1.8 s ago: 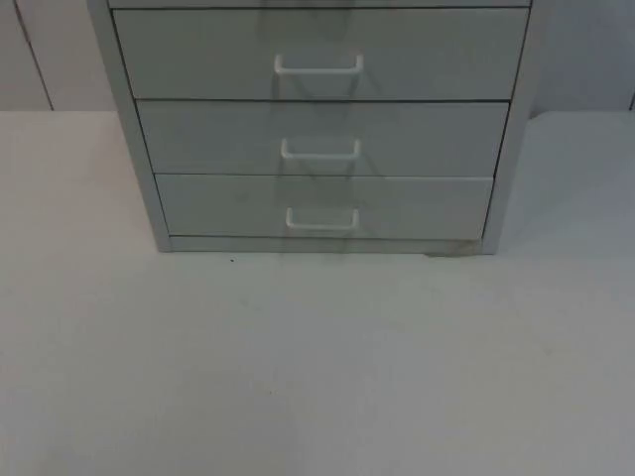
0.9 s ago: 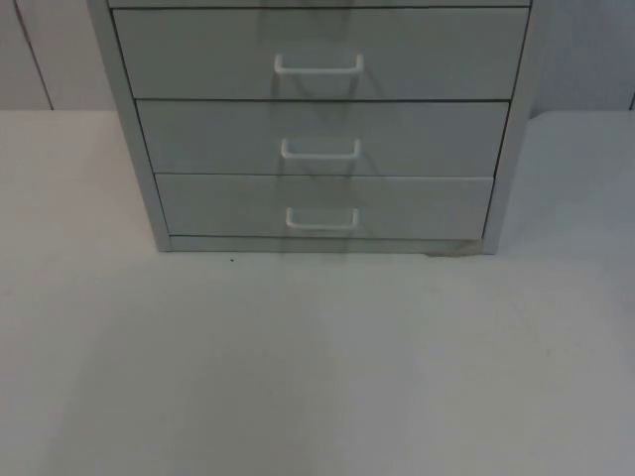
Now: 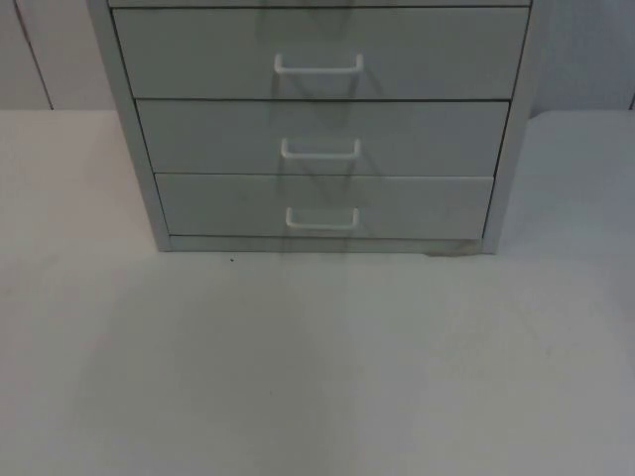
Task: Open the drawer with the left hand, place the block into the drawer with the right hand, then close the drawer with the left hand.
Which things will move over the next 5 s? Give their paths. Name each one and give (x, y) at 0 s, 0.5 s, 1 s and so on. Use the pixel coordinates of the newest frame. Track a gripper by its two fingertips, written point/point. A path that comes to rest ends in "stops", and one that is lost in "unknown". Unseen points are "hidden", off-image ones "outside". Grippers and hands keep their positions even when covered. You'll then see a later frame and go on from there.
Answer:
grey drawer with white handle: (323, 205) (323, 205) (323, 205) (323, 205) (323, 205) (323, 205) (323, 205) (323, 205) (323, 205) (323, 225) (323, 248)
robot's left gripper: outside (4, 94)/(110, 133) (267, 252)/(301, 326) (320, 264)/(323, 339) (330, 244)/(318, 303) (331, 233)/(322, 287) (319, 222)/(311, 269) (329, 221)/(324, 268) (330, 233)/(329, 246) (336, 247)/(336, 252) (339, 327)/(339, 333)

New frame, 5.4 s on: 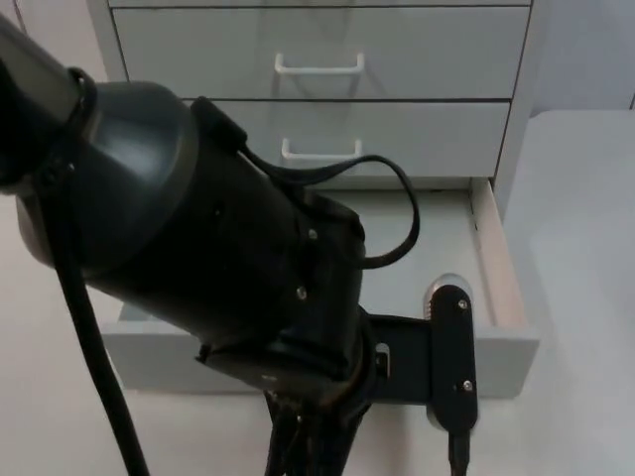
robot's left gripper: (331, 413)/(331, 419) (333, 408)/(333, 424) (371, 353)/(373, 446) (362, 240)/(380, 343) (239, 153)/(284, 235) outside/(53, 111) outside outside outside outside outside

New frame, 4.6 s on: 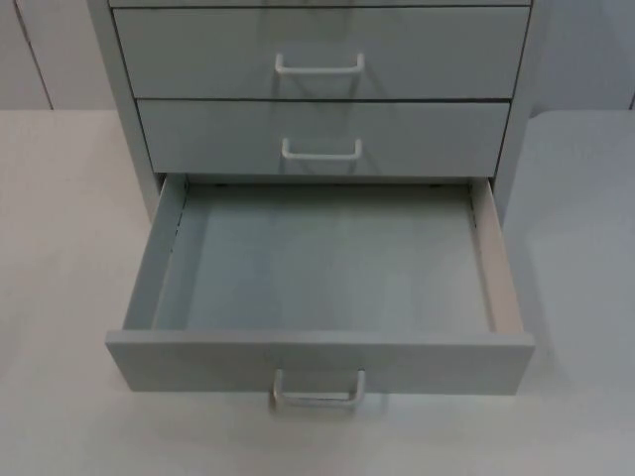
blue block: hidden hidden hidden hidden hidden hidden hidden hidden (570, 274) (405, 224) (388, 264)
robot's right gripper: outside outside outside outside outside outside outside outside (546, 289)/(608, 273) (373, 237)/(429, 227) (354, 278)/(404, 270)

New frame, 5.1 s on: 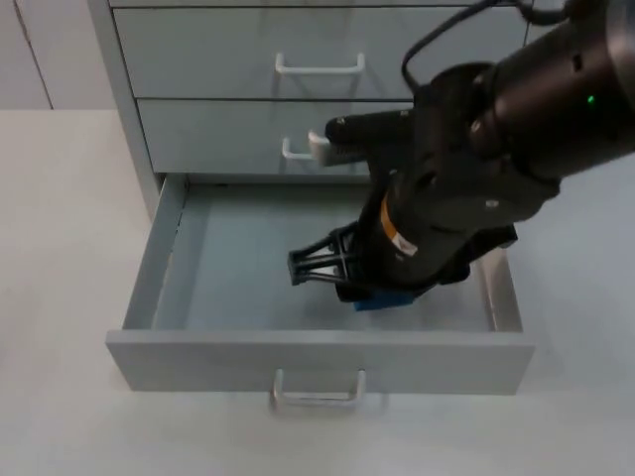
blue block: (385, 272) (388, 283) (387, 290) stops
robot's right gripper: (355, 286)/(405, 278) (358, 300)/(408, 295) (349, 298)/(416, 290) (380, 201)/(459, 187) (403, 258)/(484, 235) (522, 333)/(609, 304) (622, 244)/outside outside outside outside outside

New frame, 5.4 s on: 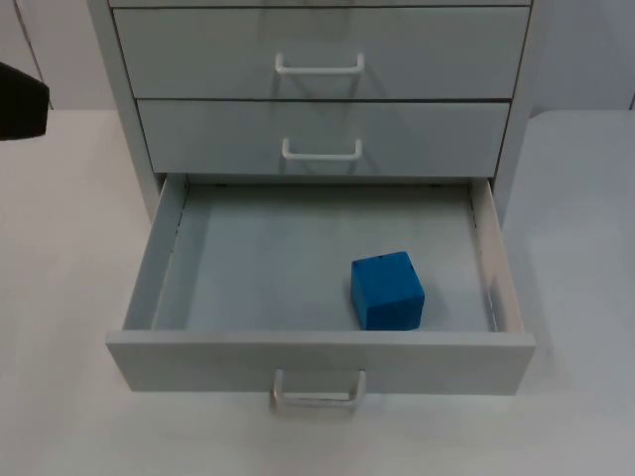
grey drawer with white handle: (321, 282) (321, 282) (321, 282) (321, 282) (321, 282) (321, 271) (320, 242) (321, 219) (322, 209) stops
blue block: (387, 292) (387, 292) (387, 292) (387, 292) (387, 292) (385, 275) (382, 223) hidden hidden hidden hidden
robot's left gripper: outside/(15, 105) (170, 149)/(170, 149) (274, 293)/(274, 293) (272, 378)/(273, 378) (280, 389)/(280, 389) (309, 373)/(309, 373) (305, 283)/(305, 283) (299, 234)/(299, 234) (305, 213)/(305, 213) (295, 216)/(295, 216) (305, 157)/(305, 157)

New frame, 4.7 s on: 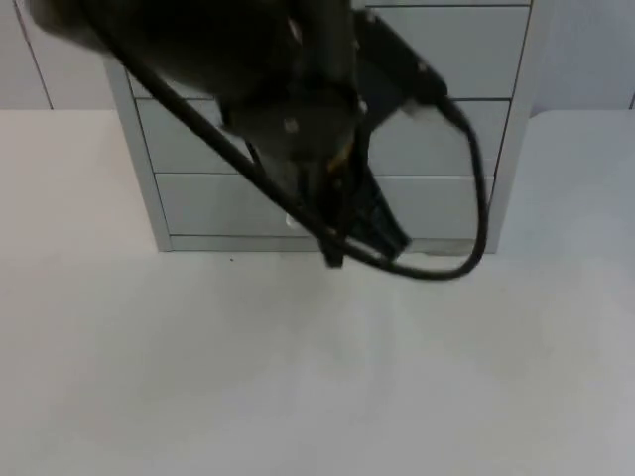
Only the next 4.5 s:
robot's left gripper: (317, 203)/(317, 203) (262, 108)/(262, 108) (143, 48)/(143, 48) outside outside stops

